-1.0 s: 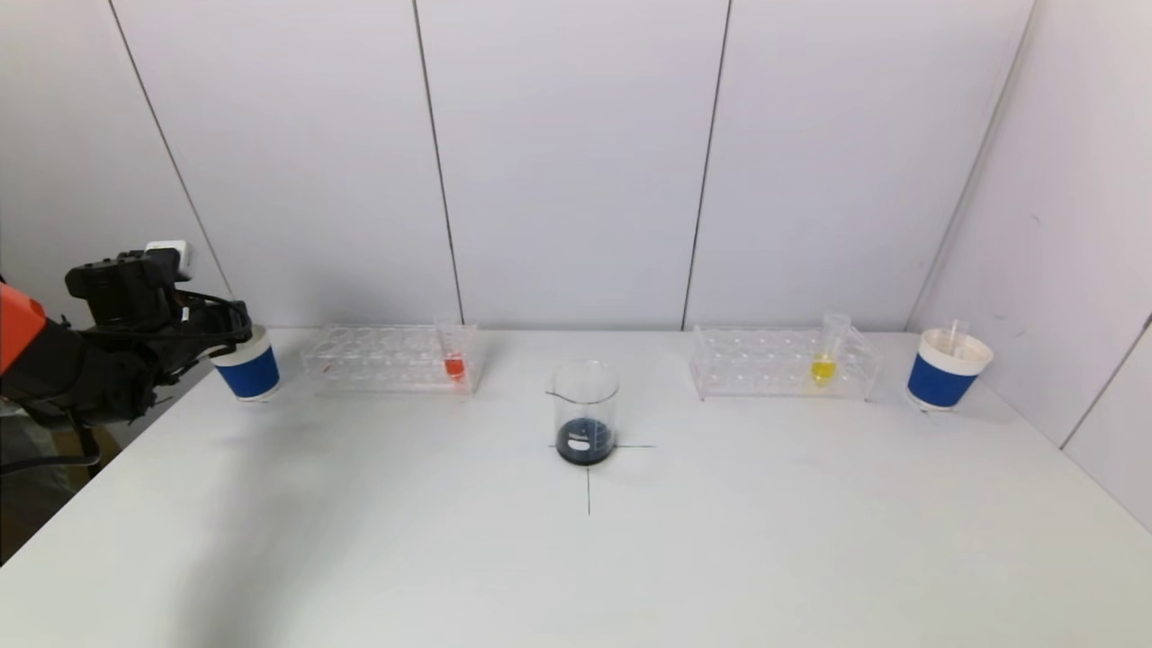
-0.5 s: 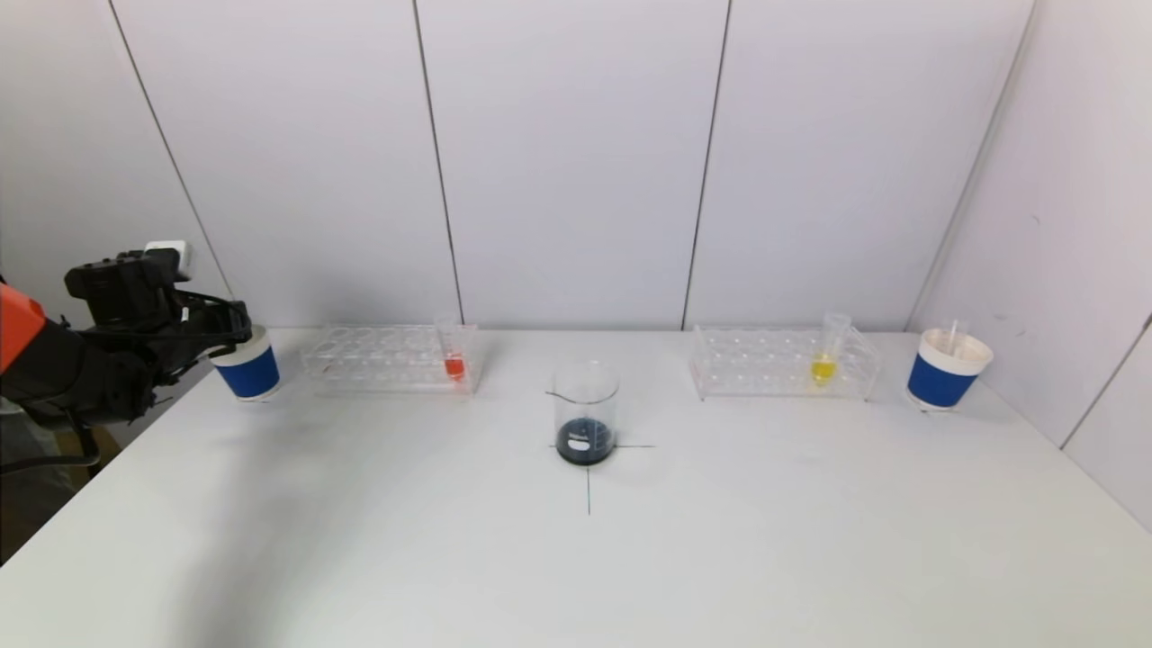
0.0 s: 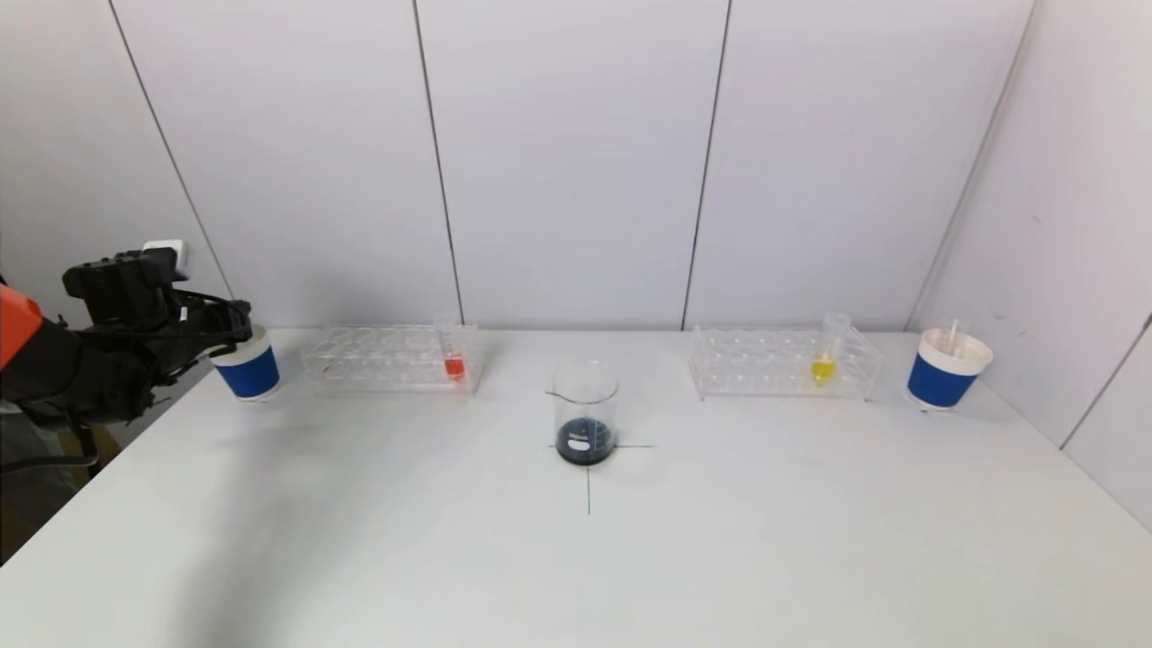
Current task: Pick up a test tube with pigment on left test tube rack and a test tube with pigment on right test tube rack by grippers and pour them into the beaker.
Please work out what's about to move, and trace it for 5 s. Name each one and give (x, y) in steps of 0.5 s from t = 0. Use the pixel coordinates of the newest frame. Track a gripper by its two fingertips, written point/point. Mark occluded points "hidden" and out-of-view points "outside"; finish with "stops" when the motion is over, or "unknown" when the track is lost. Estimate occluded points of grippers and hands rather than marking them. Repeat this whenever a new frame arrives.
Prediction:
robot's left gripper: (208, 302)/(240, 299) (186, 303)/(260, 294) (173, 267)/(253, 259) (118, 207)/(216, 198) (6, 291)/(132, 285) outside/(41, 509) outside outside stops

